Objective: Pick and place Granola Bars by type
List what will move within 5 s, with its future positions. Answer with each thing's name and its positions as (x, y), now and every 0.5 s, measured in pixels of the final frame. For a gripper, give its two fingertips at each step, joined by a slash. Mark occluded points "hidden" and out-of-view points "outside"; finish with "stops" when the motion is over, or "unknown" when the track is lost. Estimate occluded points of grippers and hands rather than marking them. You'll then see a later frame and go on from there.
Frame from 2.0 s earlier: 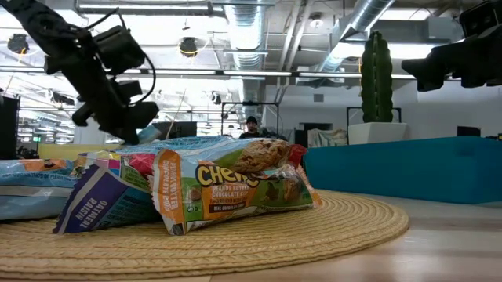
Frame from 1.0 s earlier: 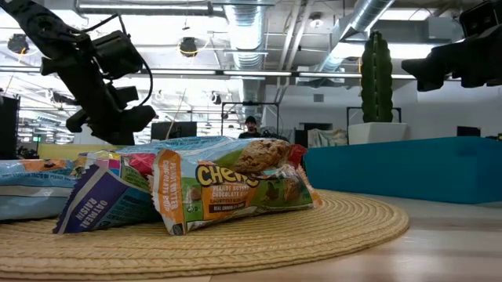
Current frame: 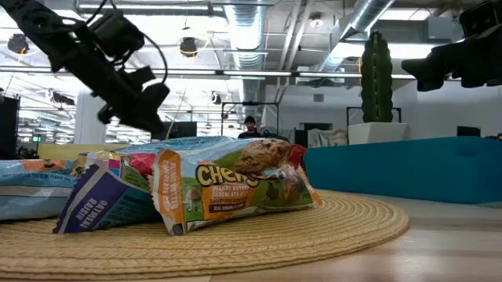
robot's left gripper: (160, 131)/(166, 130) (197, 80)/(198, 76) (195, 72)/(193, 67) (212, 75)/(208, 70) (225, 89)/(216, 83) (175, 103)/(151, 94) (190, 126)/(144, 117) (206, 144)/(161, 139) (199, 155)/(168, 153) (194, 164)/(178, 163) (189, 162)/(188, 162)

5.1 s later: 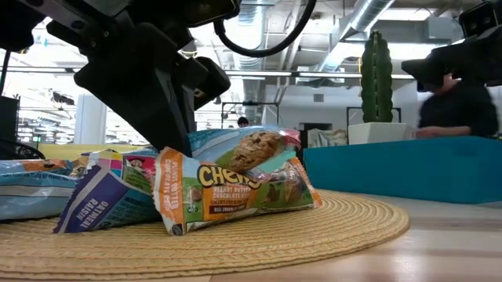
blue granola bar with red ends: (212, 156) (238, 97) (256, 22) (264, 24) (221, 67) (173, 97) (152, 105) (147, 115) (148, 131) hidden hidden
robot's left gripper: (192, 161)/(190, 161) (234, 95)/(233, 95) (269, 7)/(269, 6) (267, 21)/(267, 21) (219, 74)/(219, 74) (167, 100)/(168, 100) (149, 104)/(150, 104) (147, 110)/(147, 110) (144, 134)/(144, 134) (145, 149)/(145, 149) (147, 155)/(149, 155)

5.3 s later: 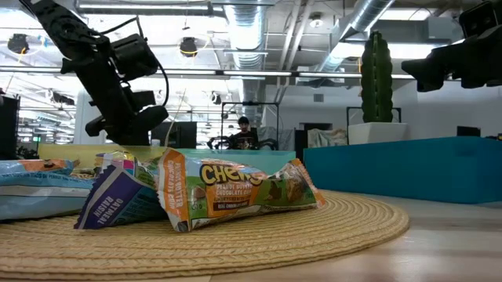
robot's left gripper: (143, 156)/(149, 156) (152, 151)/(157, 151) (172, 122)/(175, 121) (167, 91)/(165, 87) (161, 87)/(157, 83) (160, 116)/(159, 115) (105, 143)/(105, 142) (44, 144)/(43, 142) outside outside outside

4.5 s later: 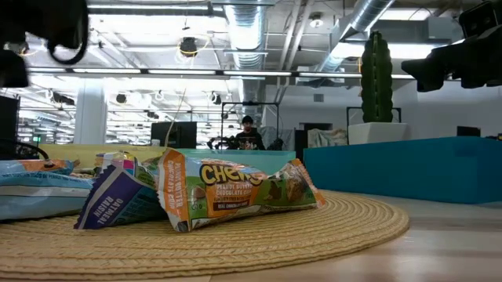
granola bar with orange ends: (27, 172) (27, 172) (27, 172) (27, 172) (27, 172) (25, 175) (90, 109) (154, 44) (193, 5) hidden hidden
blue granola bar with purple ends: (27, 196) (27, 196) (27, 196) (27, 196) (27, 196) (27, 196) (30, 204) (32, 212) (33, 217) stops
robot's left gripper: outside outside outside (31, 173)/outside (23, 187)/outside outside outside (136, 33)/(124, 27) outside outside (276, 22)/(278, 19)

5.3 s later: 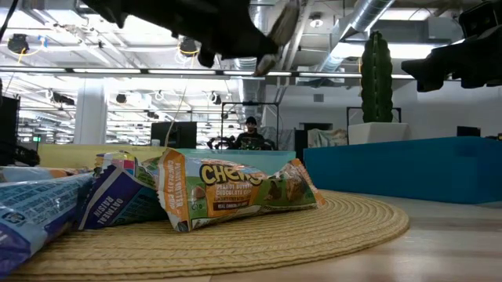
granola bar with orange ends: (278, 36) (272, 56) (263, 72) (244, 102) (228, 125) (219, 134) (214, 145) hidden hidden hidden hidden
robot's left gripper: (274, 52)/(276, 51) (268, 69)/(270, 68) (261, 77)/(263, 77) (237, 108)/(239, 108) (223, 127)/(225, 128) (208, 140)/(210, 140) (206, 152)/(209, 151) (198, 156)/(205, 154) (224, 139)/(230, 138) (263, 108)/(266, 105) (273, 73)/(268, 64)

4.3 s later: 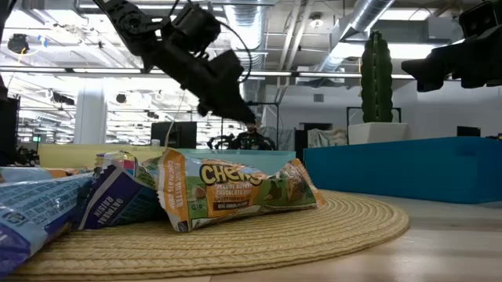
robot's left gripper: (250, 121)/(254, 119) (274, 86)/(272, 80) (262, 48)/(251, 33) outside (122, 115)/(101, 93) (48, 162)/(32, 150) (49, 155)/(43, 152) (93, 152)/(91, 153) (90, 159)/(87, 162) (80, 180)/(77, 185) (84, 184)/(82, 188)

